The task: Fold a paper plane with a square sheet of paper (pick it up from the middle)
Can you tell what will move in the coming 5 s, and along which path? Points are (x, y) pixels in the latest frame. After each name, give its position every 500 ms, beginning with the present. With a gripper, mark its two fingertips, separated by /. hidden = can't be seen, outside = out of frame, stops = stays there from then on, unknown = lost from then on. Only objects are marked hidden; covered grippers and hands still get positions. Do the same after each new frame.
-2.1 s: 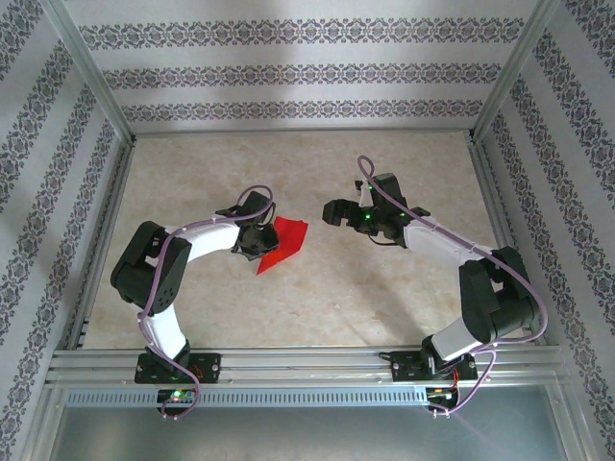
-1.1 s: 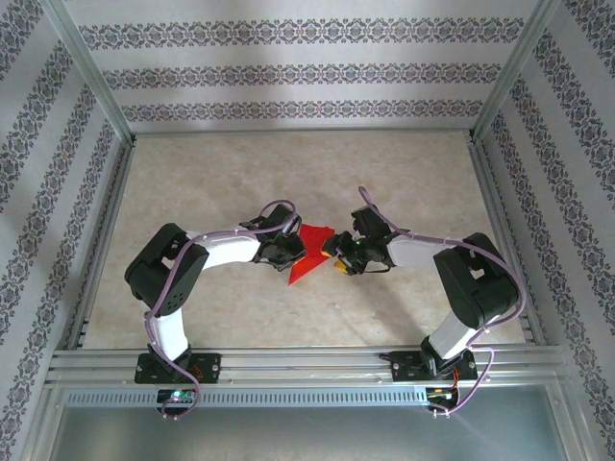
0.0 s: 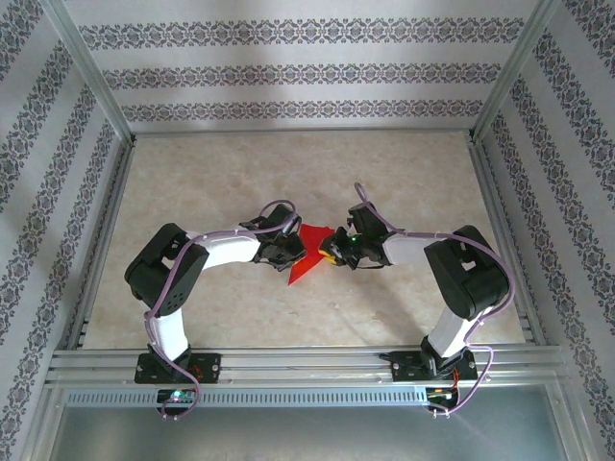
red folded paper: (309, 250) (308, 249) (312, 246) (314, 244) (313, 244) (316, 246) (319, 248) (323, 248) stops
robot's left gripper: (300, 259)/(302, 257) (298, 257)/(305, 254) (294, 249)/(313, 255) (302, 257)/(316, 269) (303, 255)/(310, 263) (307, 258)/(308, 259) (308, 261)/(308, 261) (312, 266)/(312, 266) (315, 268)/(315, 268) stops
robot's right gripper: (320, 251)/(323, 255) (320, 251)/(321, 252) (323, 247)/(323, 248) (324, 244)/(324, 244) (323, 243)/(323, 243) (323, 241)/(325, 246) (328, 232)/(337, 247) (331, 231)/(341, 246) (337, 226)/(346, 242) (342, 226)/(351, 242) (342, 229)/(353, 243)

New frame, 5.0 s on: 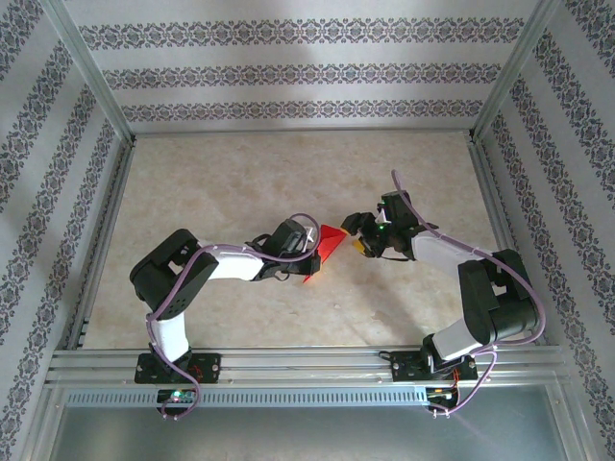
robot's right gripper: (342, 229)/(353, 243) (333, 237)/(337, 241) (323, 244)/(326, 247) (322, 246)/(325, 249) (321, 247)/(325, 249) (320, 247)/(323, 250) (318, 251)/(321, 253) (324, 249)/(326, 251) (323, 255)/(324, 257) stops

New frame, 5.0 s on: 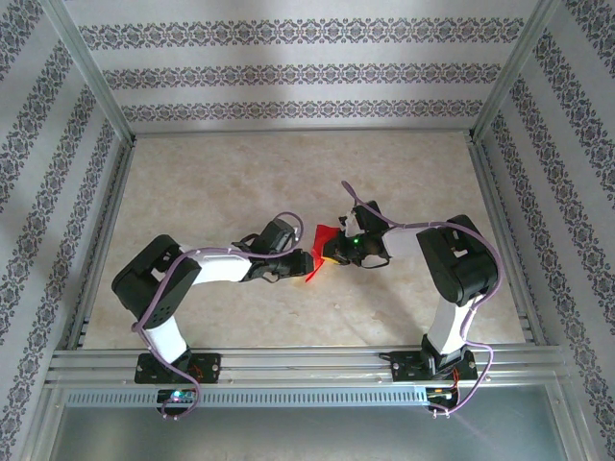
robot's left gripper: (306, 268)/(312, 267) (307, 270)/(312, 269) (311, 273)/(312, 273) (311, 274)/(313, 274) (308, 273)/(312, 272) (308, 277)/(309, 277) (309, 278)/(309, 278) (302, 265)/(307, 264) (315, 268)/(317, 268) (318, 273)/(319, 273) (319, 275)/(320, 275)

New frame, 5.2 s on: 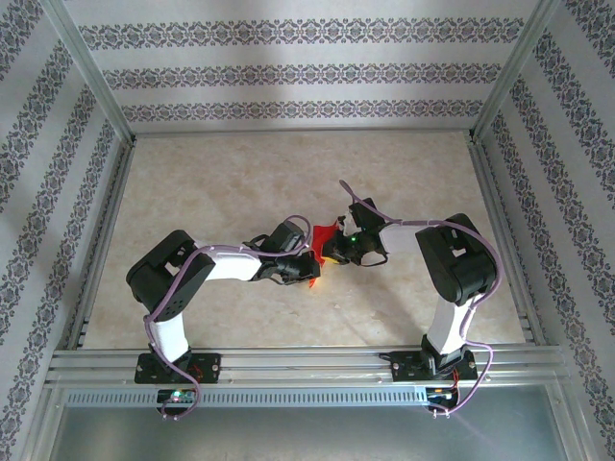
robot's left gripper: (319, 275)/(319, 275) (319, 276)/(319, 276) (319, 276)/(319, 276) (317, 272)/(318, 272) (318, 277)/(318, 277) (319, 282)/(319, 282) (312, 291)/(312, 291) (315, 275)/(315, 275) (313, 287)/(313, 287) (315, 268)/(315, 268) (316, 268)/(317, 268)

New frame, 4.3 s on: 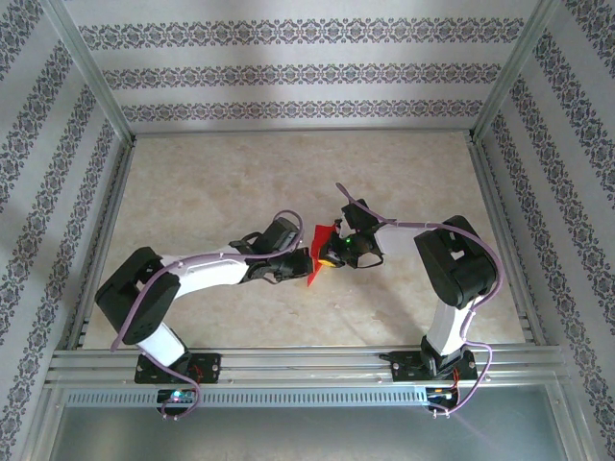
robot's right gripper: (320, 260)/(321, 261) (319, 259)/(320, 260) (320, 259)/(321, 260) (325, 249)/(326, 249) (328, 243)/(329, 244) (335, 238)/(336, 239) (350, 223)/(351, 224) (348, 219)/(350, 220) (323, 249)/(324, 250) (347, 225)/(348, 225) (356, 206)/(359, 208)

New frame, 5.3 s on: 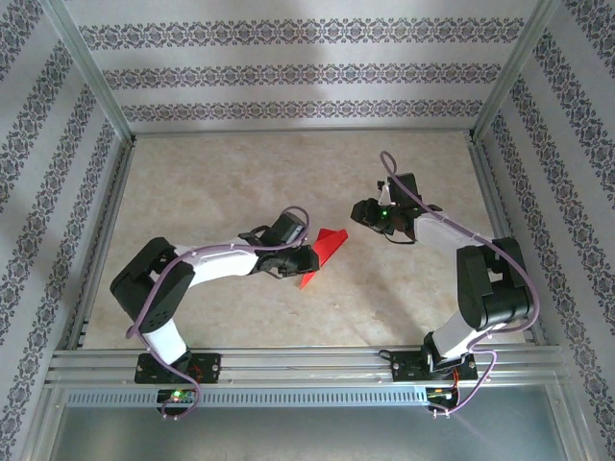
red folded paper: (323, 251) (323, 251) (323, 251) (323, 251) (321, 252) (319, 254) (295, 237) (273, 236) (283, 243) stops
robot's left gripper: (312, 268)/(317, 267) (259, 222)/(290, 217) (203, 231)/(235, 220) (202, 235)/(232, 225) (204, 237)/(234, 227) (205, 237)/(236, 228) (198, 236)/(228, 223) (200, 234)/(227, 219) (245, 242)/(262, 232) (268, 245)/(275, 241) (274, 240)/(278, 238)
robot's right gripper: (353, 215)/(363, 219) (346, 212)/(374, 219) (305, 239)/(338, 237) (314, 242)/(337, 243) (317, 244)/(335, 246) (324, 248)/(325, 248) (291, 219)/(291, 219) (271, 221)/(272, 221) (294, 242)/(295, 243) stops

